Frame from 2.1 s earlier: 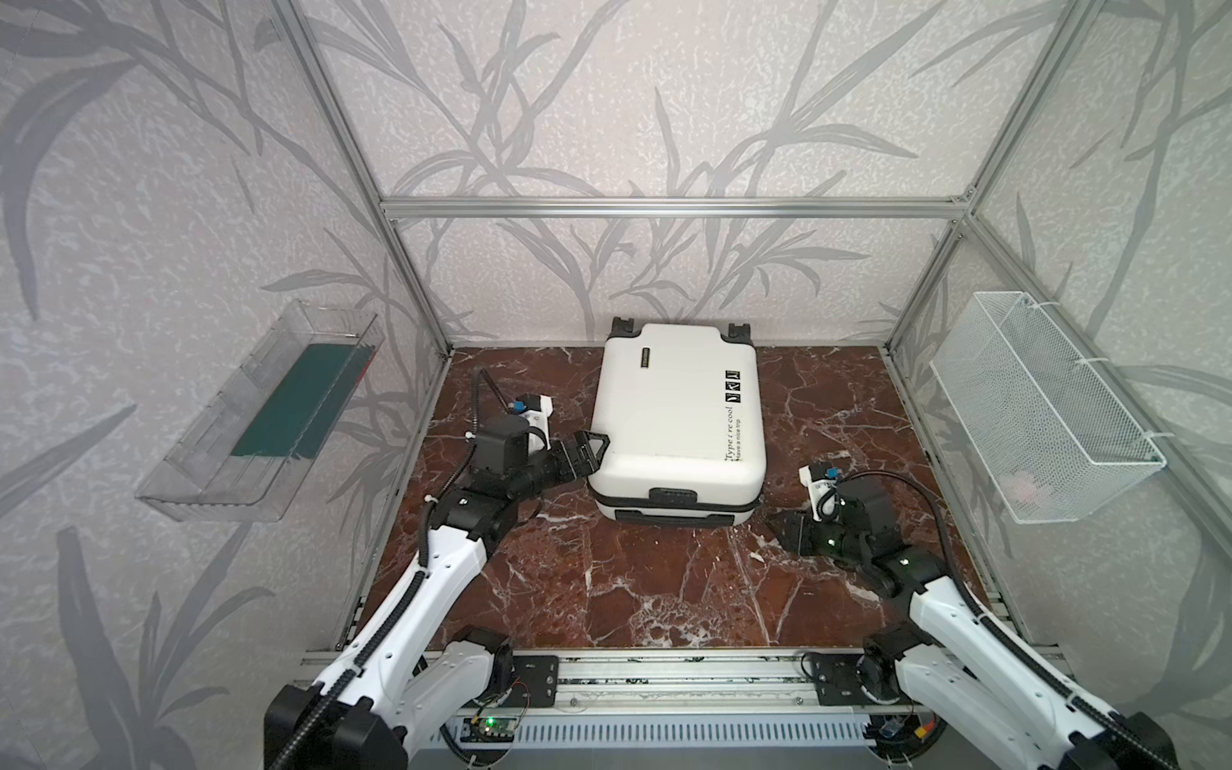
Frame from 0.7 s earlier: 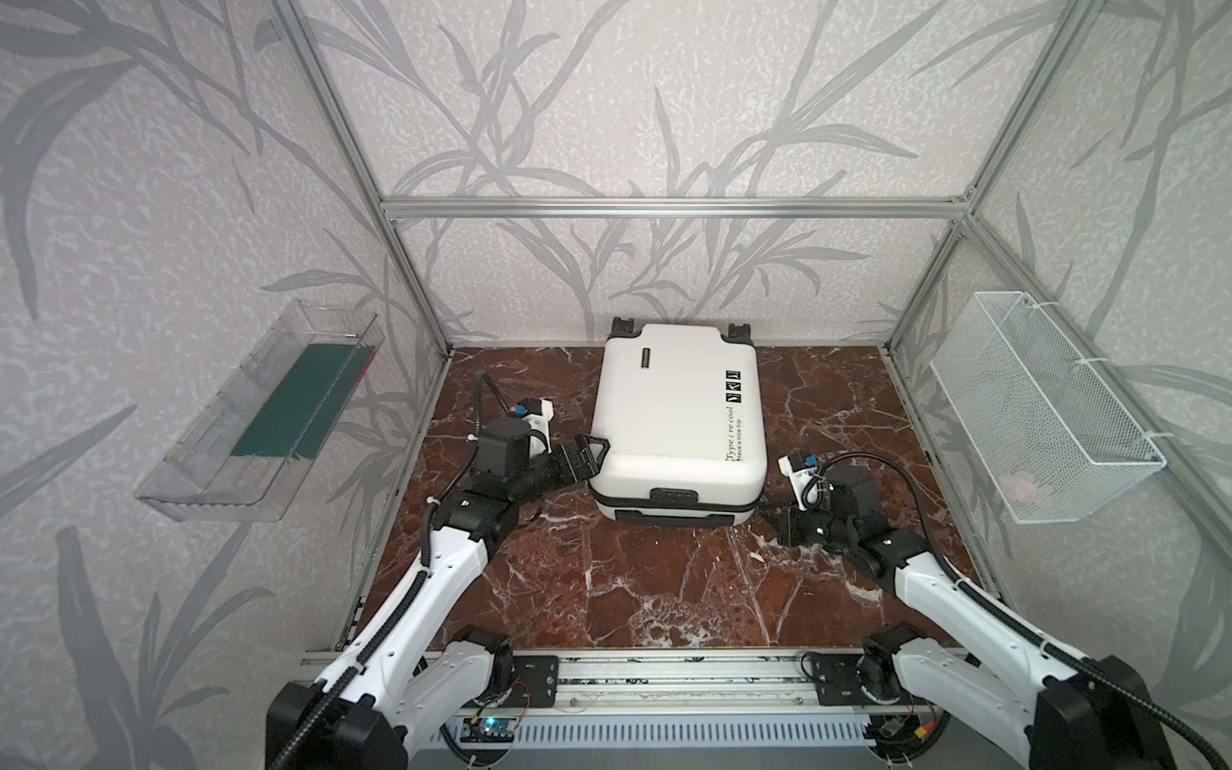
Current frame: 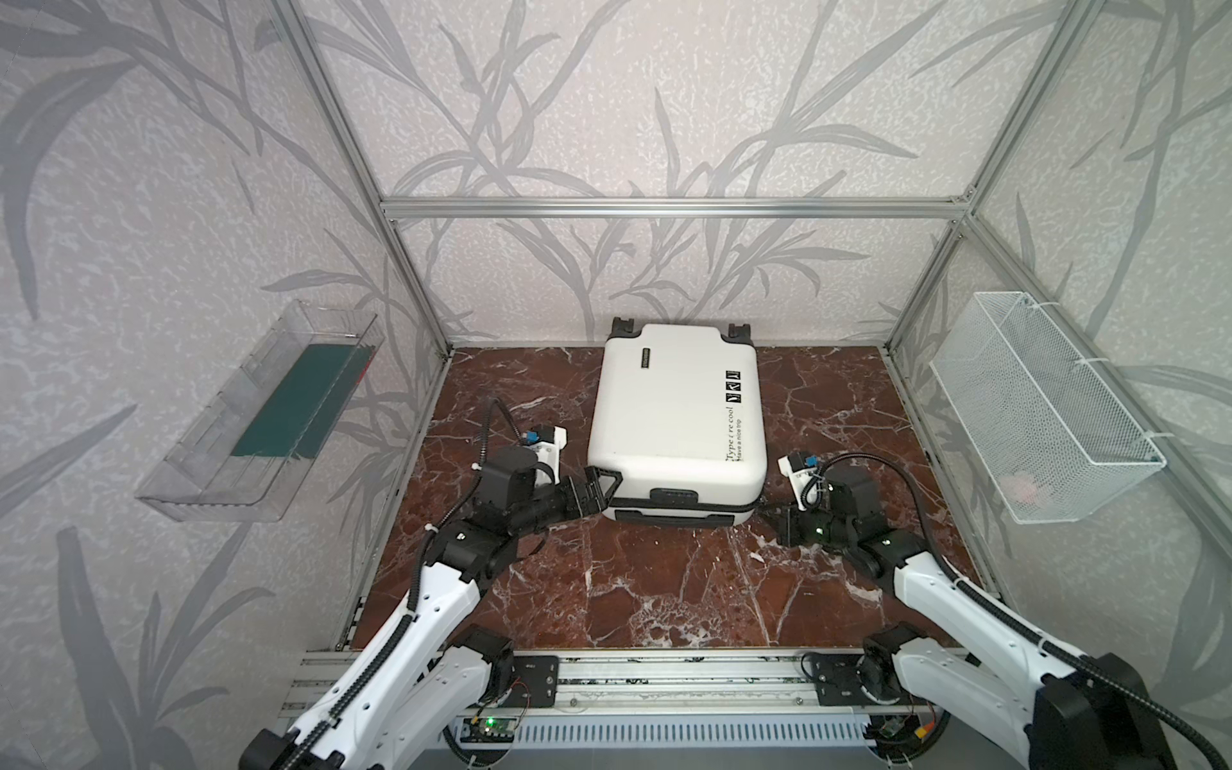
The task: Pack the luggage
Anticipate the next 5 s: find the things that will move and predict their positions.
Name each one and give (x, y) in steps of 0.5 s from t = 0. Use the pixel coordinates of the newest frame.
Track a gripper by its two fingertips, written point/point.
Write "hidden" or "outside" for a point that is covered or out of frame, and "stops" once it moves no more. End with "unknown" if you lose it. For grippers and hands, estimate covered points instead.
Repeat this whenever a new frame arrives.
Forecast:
left gripper: (620, 474)/(606, 502) (626, 465)/(612, 495) (633, 456)/(620, 485) (627, 456)/(615, 487) (608, 497)/(603, 520) (618, 508)/(622, 518) (627, 499)/(631, 506) (629, 497)/(633, 502) stops
right gripper: (758, 504)/(758, 514) (758, 504)/(758, 514) (760, 509)/(760, 518) (756, 516)/(756, 526) (751, 516)/(751, 526) (738, 509)/(738, 518) (735, 508)/(735, 516) (735, 508)/(735, 516) (735, 508)/(735, 516) (733, 512)/(733, 520) (741, 518)/(739, 526)

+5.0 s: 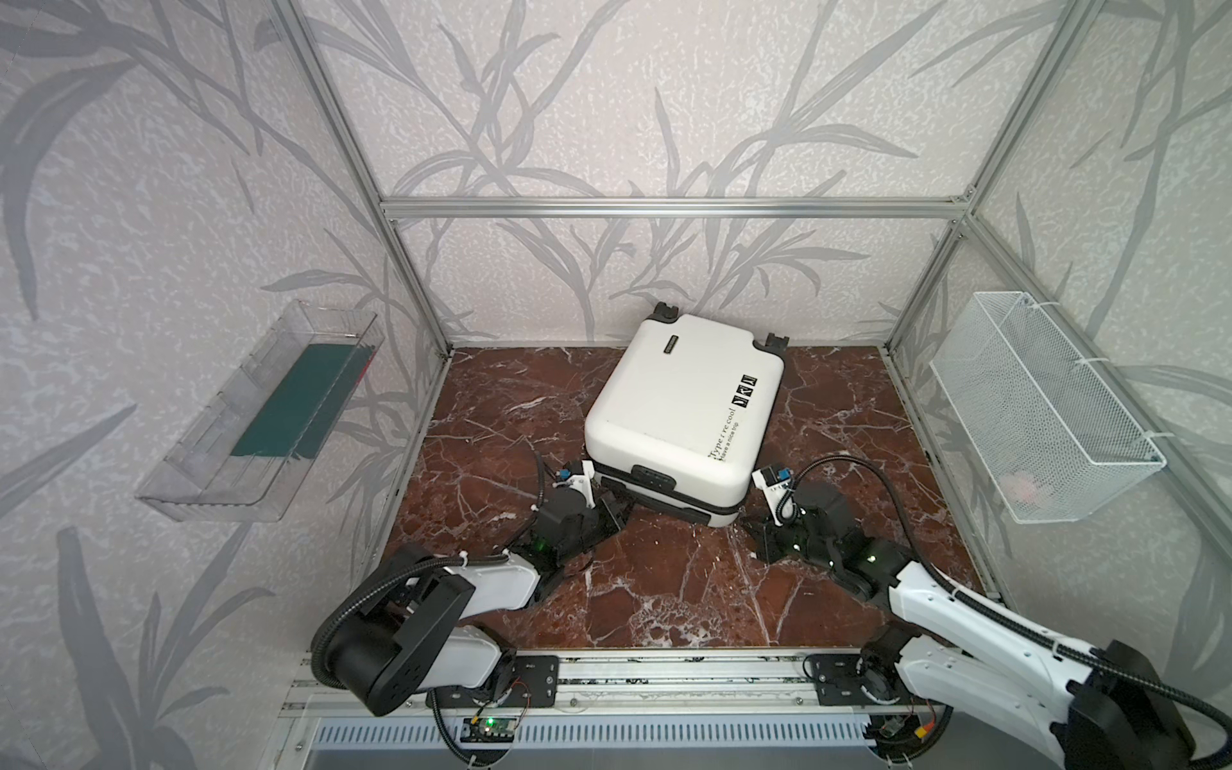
right gripper: (741, 518)/(739, 526) (747, 522)/(745, 529) (735, 520)/(733, 527) (747, 516)/(745, 526) (742, 529)/(740, 537) (729, 530)/(727, 537) (726, 529)/(724, 537) (726, 529)/(724, 537) (726, 529)/(724, 537) (724, 534)/(722, 541) (713, 535)/(711, 542)

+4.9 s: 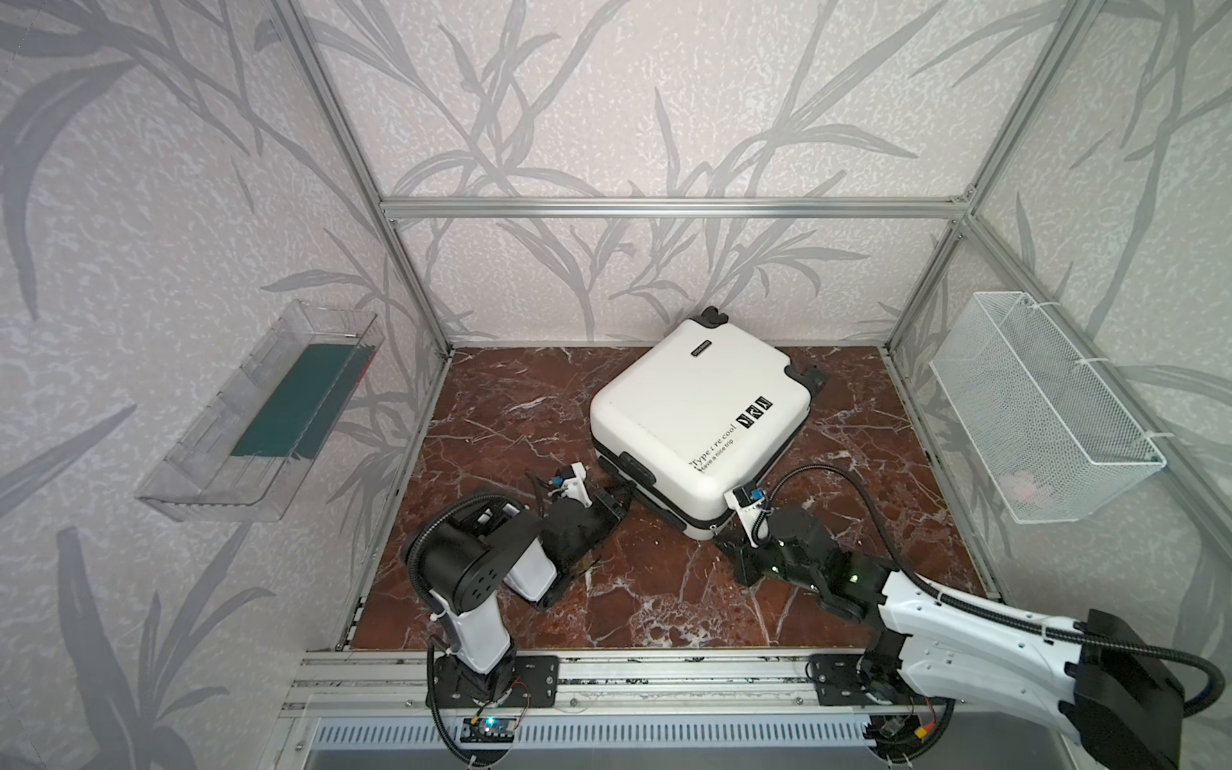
white hard-shell suitcase: (701, 424) (699, 424) (701, 424) (701, 424) (701, 424) (699, 422) (689, 414) (667, 396) stops
left gripper: (629, 485)/(633, 491) (622, 481)/(626, 487) (626, 485)/(629, 491) (621, 488)/(628, 497) (600, 470)/(608, 493) (588, 417)/(596, 449) (609, 347)/(616, 375) (613, 362)/(606, 390) (621, 380)/(608, 410) (605, 430)/(601, 458) (589, 465)/(592, 490)
right gripper: (716, 535)/(714, 543) (701, 533)/(699, 541) (706, 537)/(705, 545) (727, 529)/(725, 540) (768, 508)/(767, 525) (793, 471)/(791, 493) (785, 423)/(781, 439) (771, 382)/(770, 400) (779, 378)/(780, 401) (764, 413)/(767, 437) (744, 432)/(752, 457)

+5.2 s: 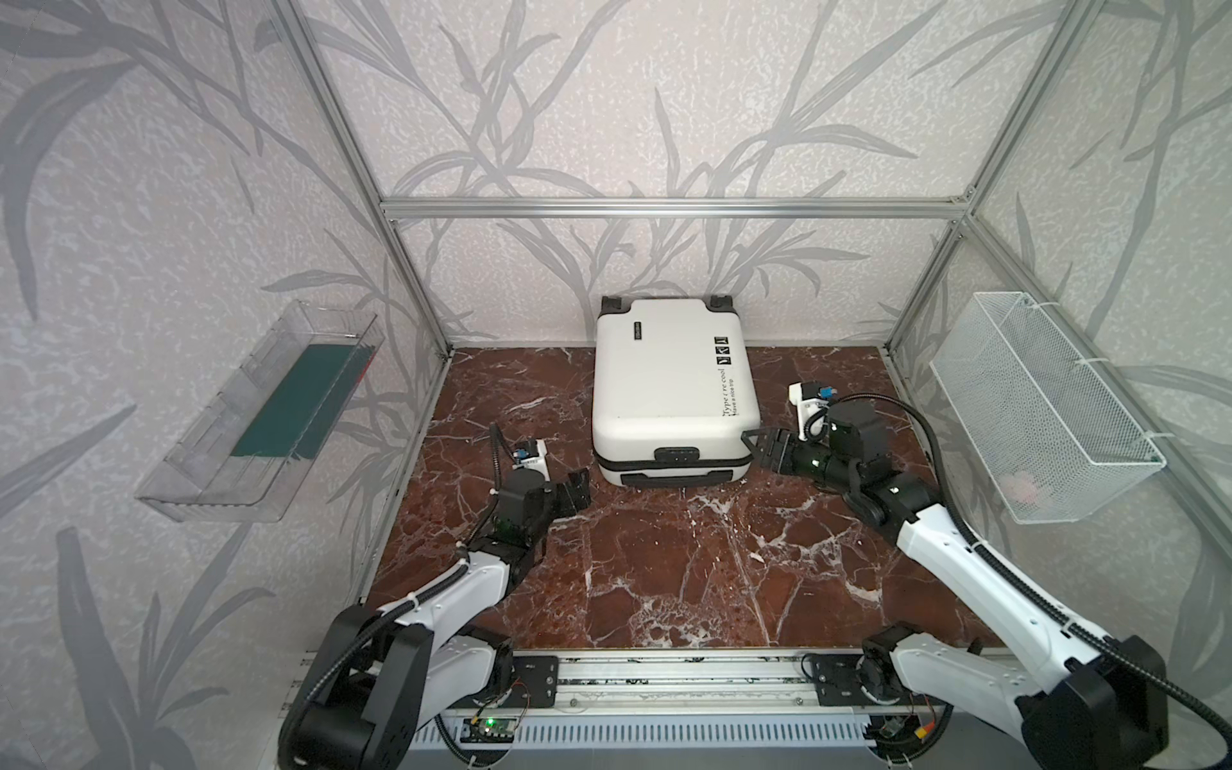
right gripper: (741, 433)/(751, 458) (739, 431)/(749, 458) (741, 431)/(751, 458) (755, 442)/(765, 467) (769, 453)/(778, 476) (780, 462)/(789, 483) (780, 462)/(789, 483) (777, 461)/(786, 481) (764, 458)/(770, 473) (751, 455)/(754, 464) (747, 455)/(749, 463)

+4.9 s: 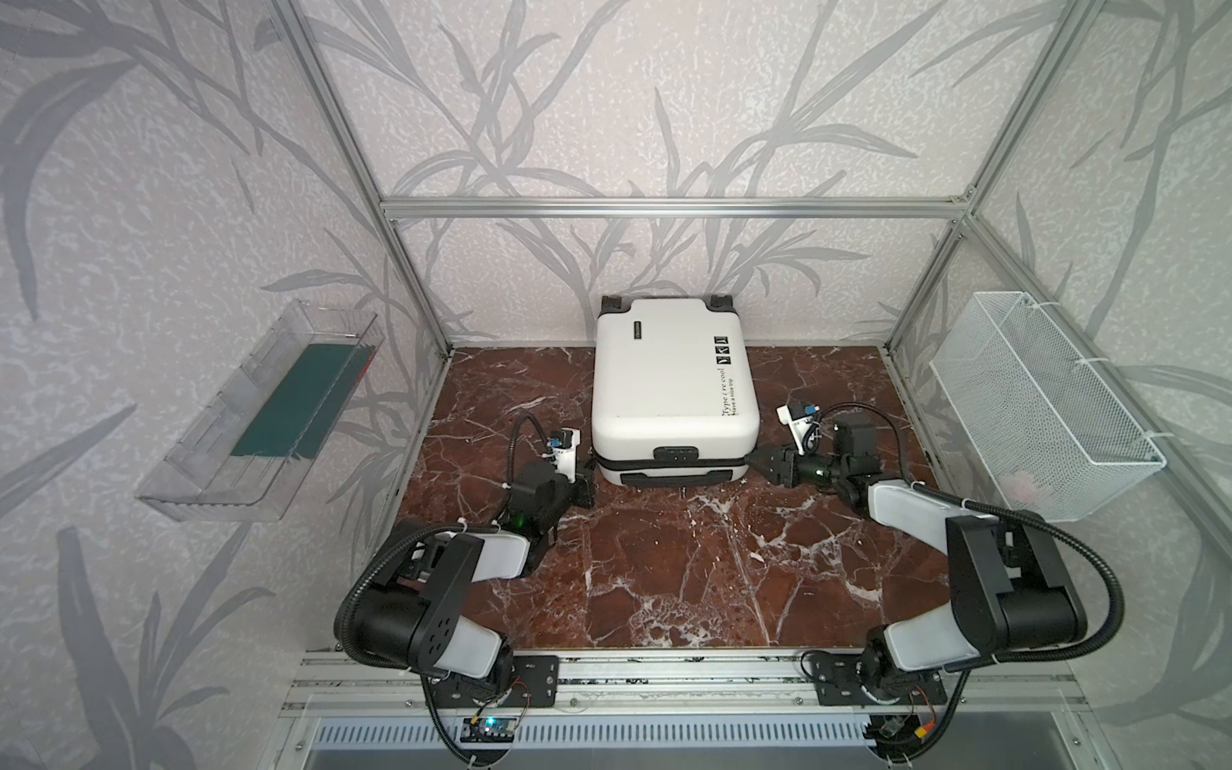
white hard-shell suitcase: (674, 391) (672, 391) (672, 392) (671, 395) (665, 397) (662, 398) (663, 398) (673, 400) (676, 400) (681, 400) (701, 400)
left gripper: (595, 466)/(595, 475) (592, 463)/(593, 473) (591, 462)/(593, 471) (588, 460)/(590, 470) (584, 460)/(586, 469) (579, 459)/(583, 468) (580, 461)/(584, 471) (592, 471)/(596, 479) (596, 474)/(600, 481) (603, 477)/(606, 485) (618, 485)/(622, 493)
right gripper: (747, 454)/(749, 462) (750, 457)/(752, 465) (750, 464)/(752, 471) (745, 479)/(746, 487) (732, 487)/(734, 494) (714, 495)/(716, 503) (712, 496)/(713, 503) (723, 498)/(723, 506) (721, 497)/(721, 505) (706, 495)/(706, 502) (691, 493)/(691, 501)

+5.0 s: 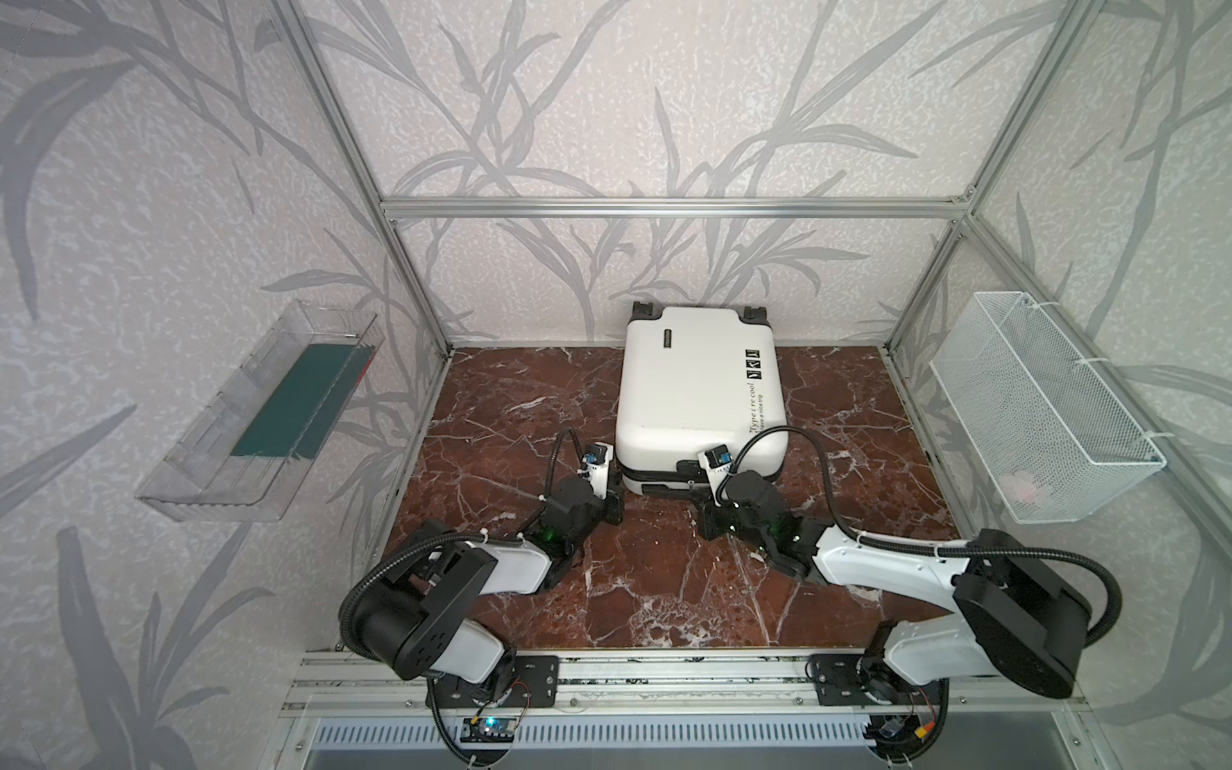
left gripper: (618, 485)/(622, 493) (637, 489)/(641, 495) (636, 491)/(640, 498) (635, 493)/(639, 501) (635, 494)/(639, 501) (635, 494)/(639, 502) (630, 490)/(634, 501) (611, 473)/(616, 504) (584, 433)/(588, 468) (562, 423)/(569, 453) (545, 434)/(556, 458)
right gripper: (691, 493)/(691, 501) (660, 491)/(660, 499) (654, 490)/(654, 498) (649, 489)/(649, 497) (646, 492)/(646, 500) (643, 495)/(643, 503) (642, 494)/(641, 504) (654, 479)/(653, 500) (738, 421)/(744, 456) (790, 410)/(795, 445) (807, 433)/(806, 459)

